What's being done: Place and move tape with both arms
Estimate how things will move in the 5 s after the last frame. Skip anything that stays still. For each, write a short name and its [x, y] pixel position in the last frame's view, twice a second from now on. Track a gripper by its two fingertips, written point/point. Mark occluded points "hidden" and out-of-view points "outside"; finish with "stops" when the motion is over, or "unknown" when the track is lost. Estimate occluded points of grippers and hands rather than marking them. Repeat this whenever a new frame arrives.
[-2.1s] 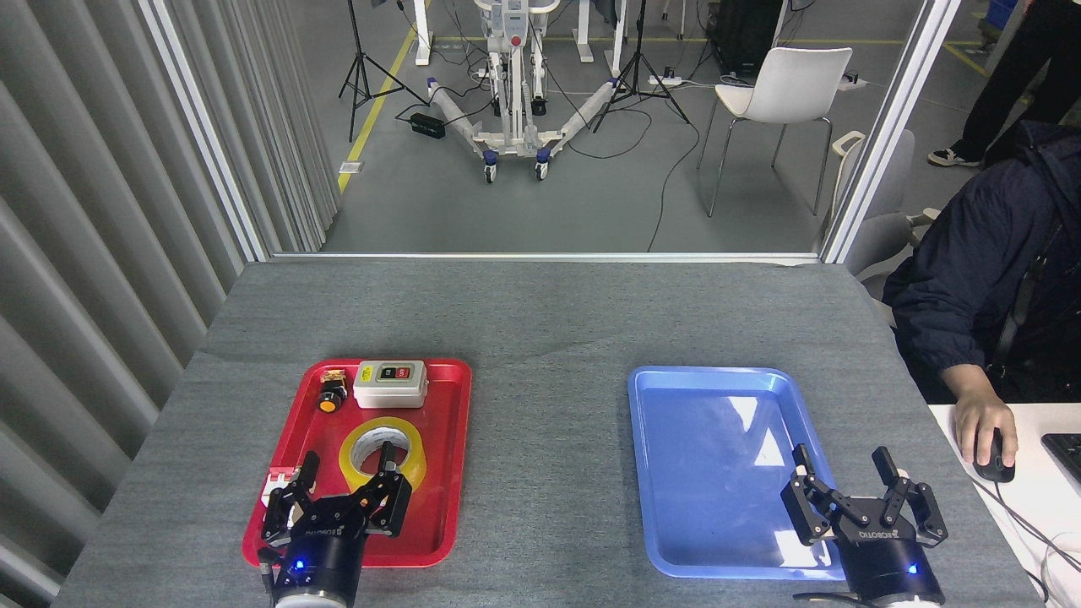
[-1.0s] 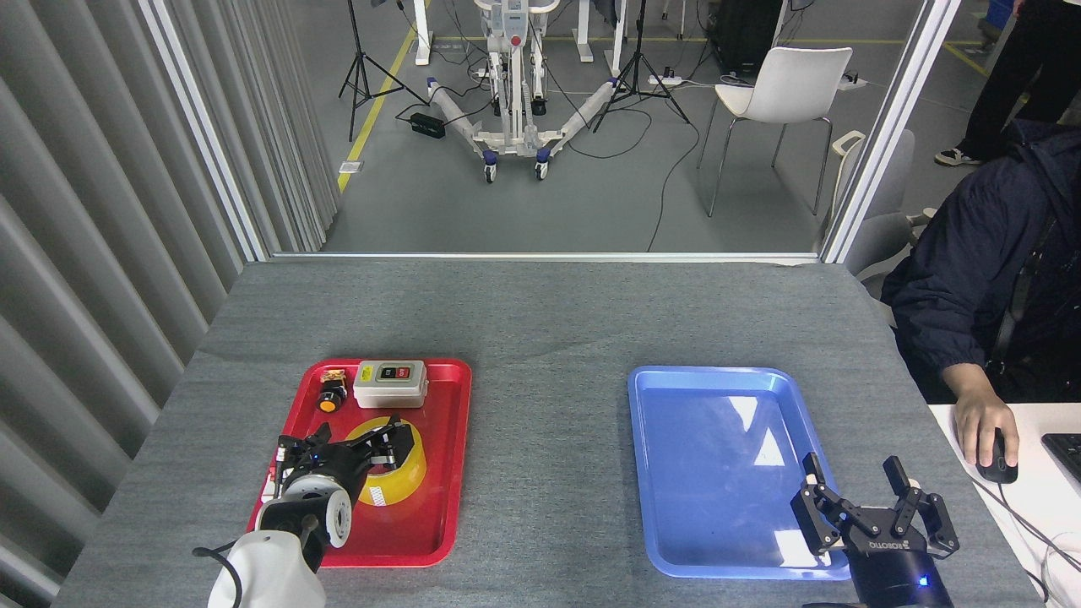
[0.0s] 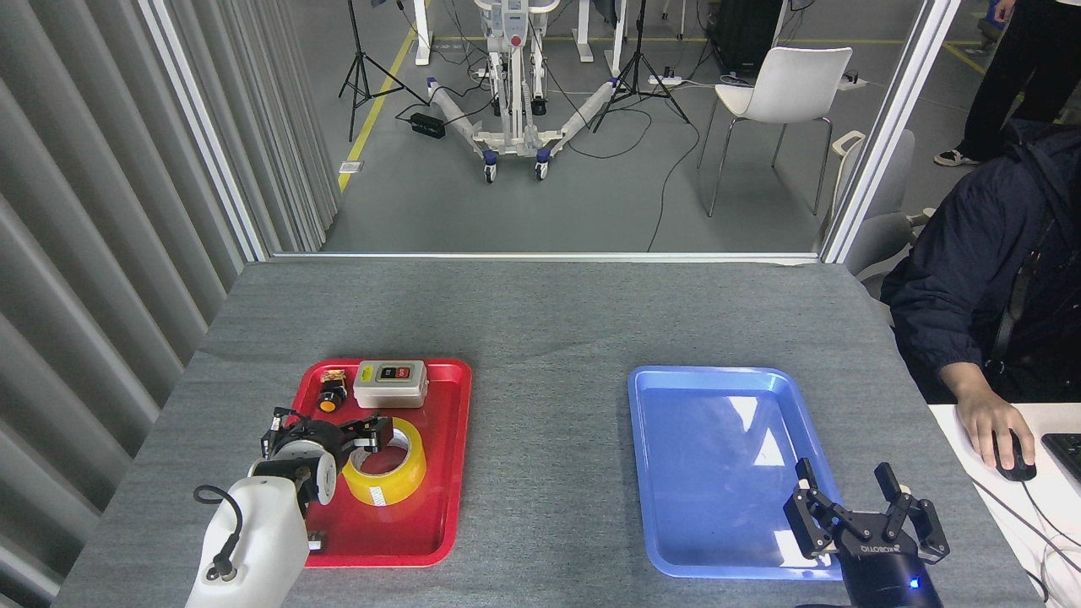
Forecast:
yellow tape roll: [382, 461] [382, 461] [382, 461] [382, 461] [382, 461] [382, 461] [382, 461] [385, 461] [392, 459] [393, 392] [425, 371]
robot's left gripper: [313, 418]/[376, 413] [320, 416]/[383, 413] [320, 416]/[382, 415] [322, 417]/[383, 415] [322, 421]/[383, 420] [327, 434]/[386, 438] [340, 439]/[384, 445] [360, 439]/[380, 443] [368, 442]/[371, 443] [363, 387]/[364, 387] [403, 370]/[404, 369]

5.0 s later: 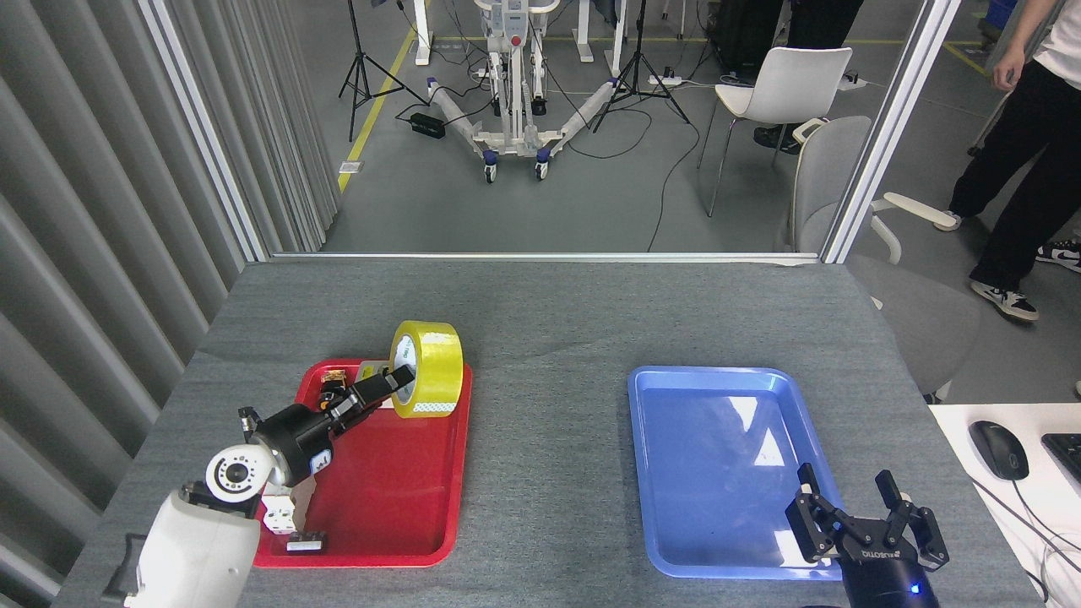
yellow tape roll: [427, 370] [505, 469] [555, 502] [563, 493] [558, 481] [552, 481] [551, 481] [542, 481] [538, 483] stops
robot's left gripper: [410, 376]/[411, 376] [495, 472]/[496, 471] [542, 498]/[542, 497] [548, 485]/[549, 484] [541, 475]/[541, 475] [536, 475]/[537, 474] [536, 473]/[536, 473] [527, 474]/[528, 473] [522, 476]/[523, 476] stops
robot's right gripper: [875, 473]/[803, 469] [871, 470]/[810, 474] [828, 479]/[811, 463] [800, 452]/[805, 429] [738, 505]/[742, 499] [634, 544]/[643, 554] [610, 497]/[610, 515] [575, 471]/[575, 485] [541, 465]/[539, 472] [530, 470]/[529, 474] [530, 471]/[529, 474]

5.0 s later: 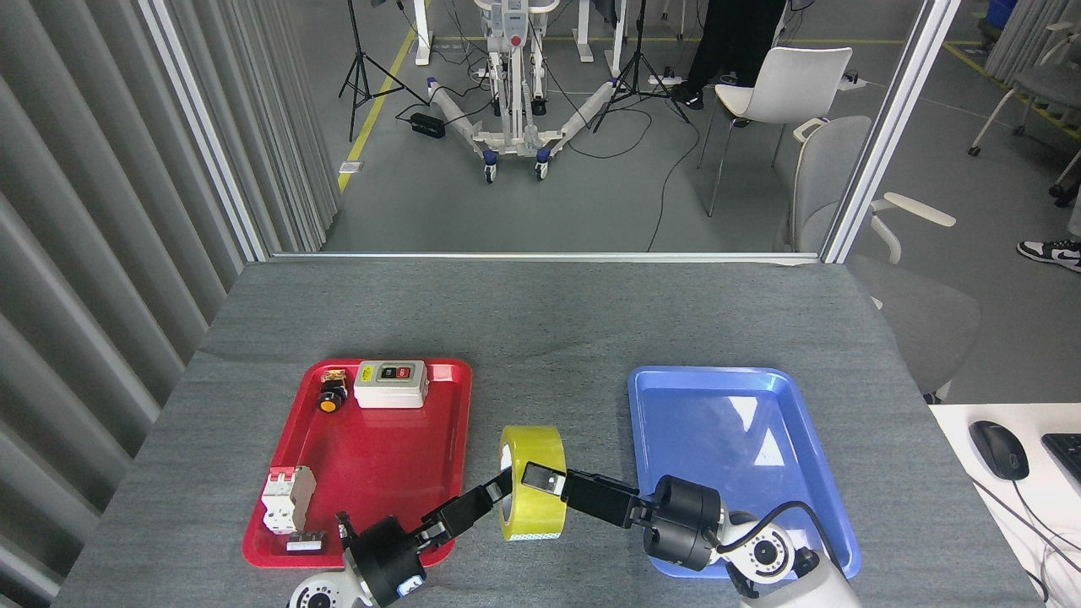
yellow tape roll: [532, 483] [539, 478] [540, 477] [623, 457] [736, 439] [767, 442] [754, 454] [739, 453] [738, 458] stops
robot's left gripper: [516, 475]/[517, 475] [493, 480]/[502, 475] [488, 482]/[498, 475] [422, 464]/[437, 455] [316, 408]/[361, 403] [311, 394]/[381, 398] [357, 411]/[423, 435] [362, 408]/[428, 428] [303, 432]/[373, 437] [288, 433]/[356, 433] [293, 439]/[360, 440]
robot's right gripper: [530, 471]/[529, 474] [531, 471]/[530, 475] [530, 472]/[529, 476] [588, 452]/[584, 455] [732, 430]/[721, 429] [743, 439]/[732, 437] [723, 451]/[711, 449] [709, 450]/[692, 447] [717, 453]/[693, 449] [730, 458]/[687, 451] [745, 406]/[690, 397]

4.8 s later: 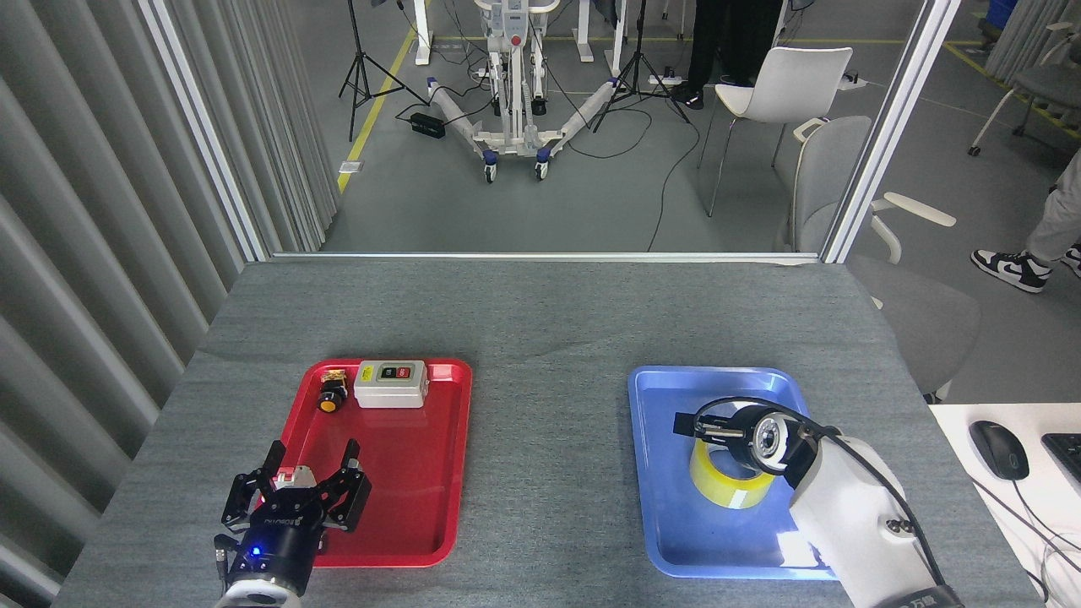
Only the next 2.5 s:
robot's right gripper: [734, 436]/[679, 427] [804, 365]/[740, 363] [848, 429]/[774, 435] [905, 459]/[832, 459] [901, 482]/[826, 484] [892, 493]/[817, 493]

